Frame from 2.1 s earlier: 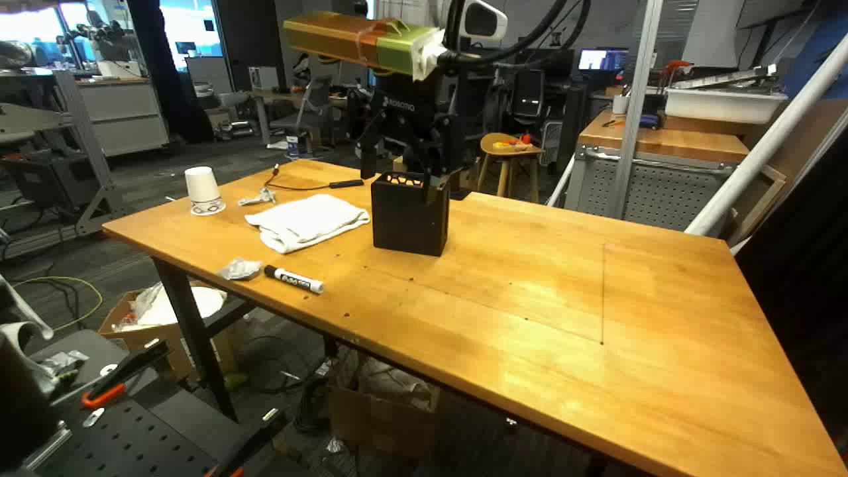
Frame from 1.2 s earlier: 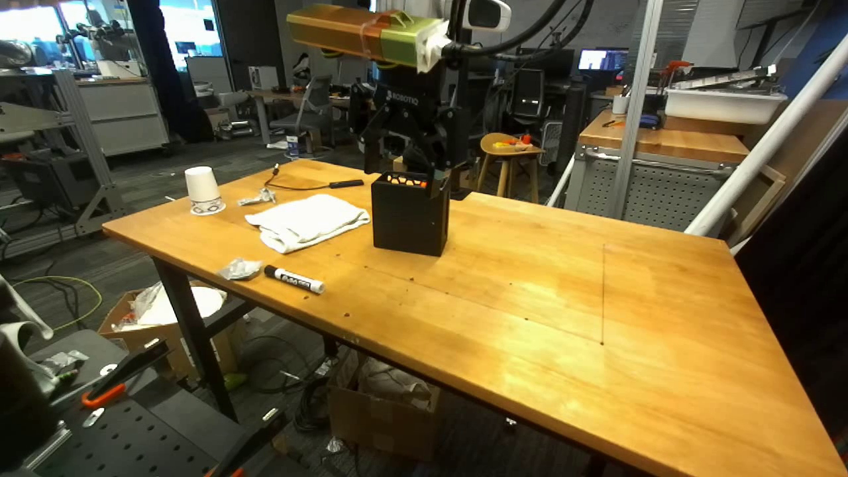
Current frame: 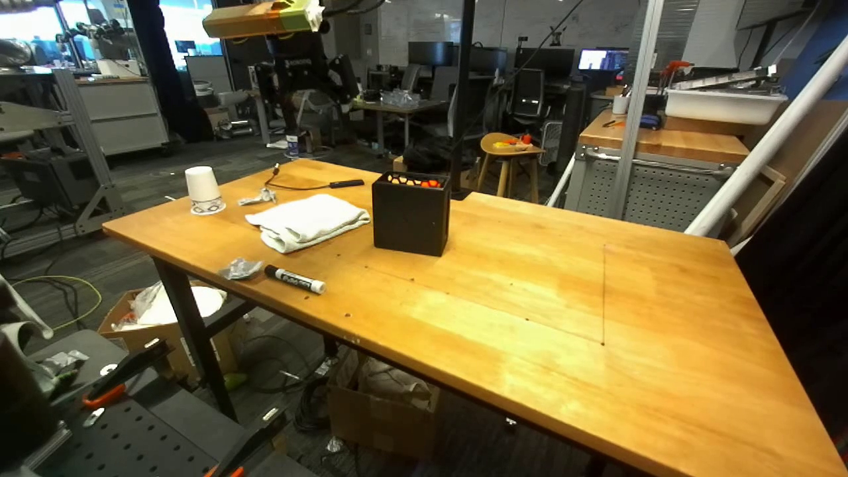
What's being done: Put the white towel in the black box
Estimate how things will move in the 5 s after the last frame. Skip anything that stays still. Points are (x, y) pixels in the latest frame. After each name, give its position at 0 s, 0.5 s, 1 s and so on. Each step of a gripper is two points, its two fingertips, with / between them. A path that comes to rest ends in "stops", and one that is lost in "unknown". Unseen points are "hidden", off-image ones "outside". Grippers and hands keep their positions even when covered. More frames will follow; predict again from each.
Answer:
white towel: (306, 221) (306, 221) (306, 222) (305, 223) (305, 224) (304, 225) (318, 216) (359, 173) (403, 144) (397, 163) (395, 182)
gripper: (346, 128)/(297, 130) (349, 120)/(305, 125) (354, 160)/(313, 162) (353, 203)/(314, 204) (346, 230)/(311, 229) (333, 234)/(320, 232) (335, 205)/(334, 205) (379, 156)/(379, 156) (419, 129)/(419, 129) (413, 149)/(413, 149) (423, 187)/(423, 187)

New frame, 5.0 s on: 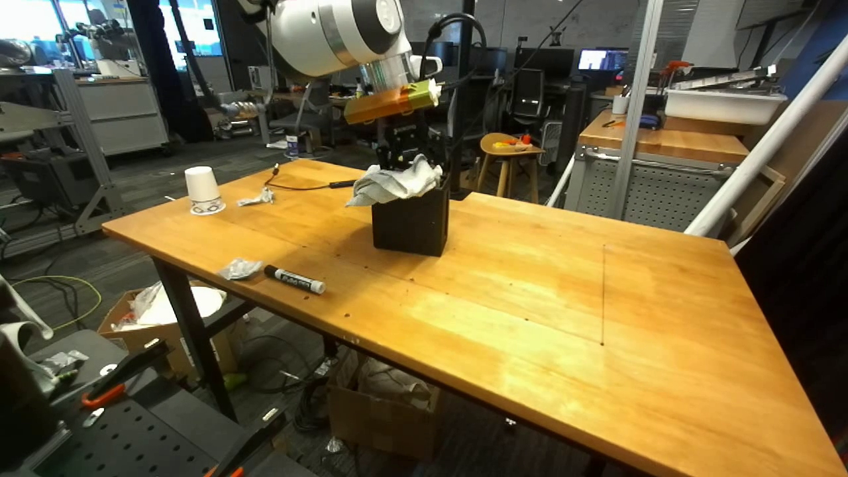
white towel: (395, 182) (384, 184) (380, 186) (382, 183) (382, 183) (382, 183) (382, 183) (380, 186) (378, 189) (381, 187) (384, 185)
black box: (411, 213) (401, 212) (399, 212) stops
gripper: (423, 187)/(423, 187) (407, 196)/(407, 196) (402, 203)/(396, 201) (426, 176)/(393, 169) (430, 141)/(390, 136) (394, 154)/(381, 152) (385, 161)/(385, 161) (392, 179)/(391, 179) (388, 214)/(387, 214) (377, 224)/(377, 224) (395, 210)/(395, 210)

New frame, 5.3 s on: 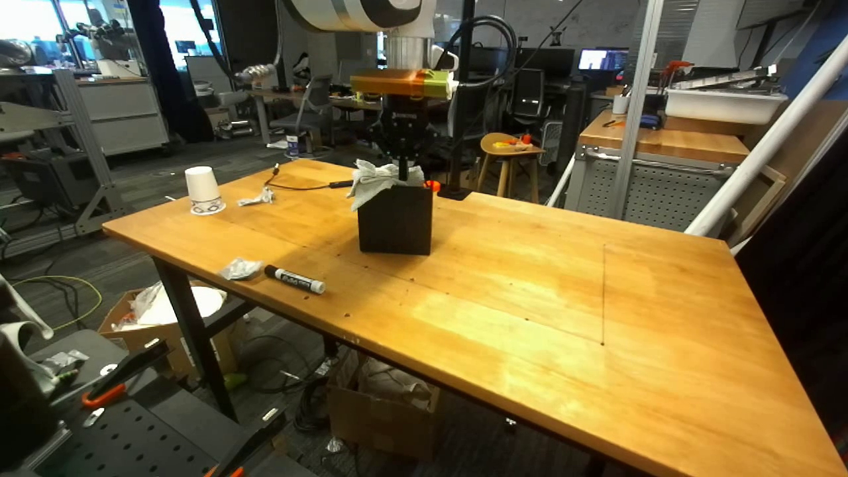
gripper: (406, 181)/(405, 180) (372, 176)/(371, 176) (338, 177)/(338, 177) (337, 180)/(336, 180) (350, 182)/(349, 182) (360, 180)/(359, 180) (368, 178)/(368, 178) (380, 180)/(380, 180) (390, 190)/(390, 190) (400, 210)/(399, 210) (390, 215)/(389, 215)

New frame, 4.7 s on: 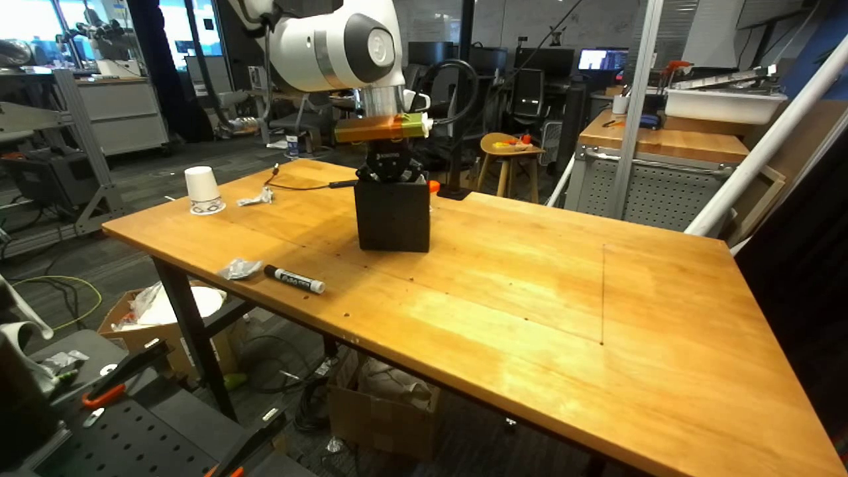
gripper: (396, 214)/(396, 214) (390, 214)/(390, 214) (407, 178)/(407, 178) (397, 156)/(396, 156) (384, 162)/(384, 162) (390, 175)/(390, 175) (393, 192)/(392, 192) (391, 207)/(391, 207) (378, 207)/(378, 207) (387, 194)/(386, 194) (396, 160)/(396, 160)

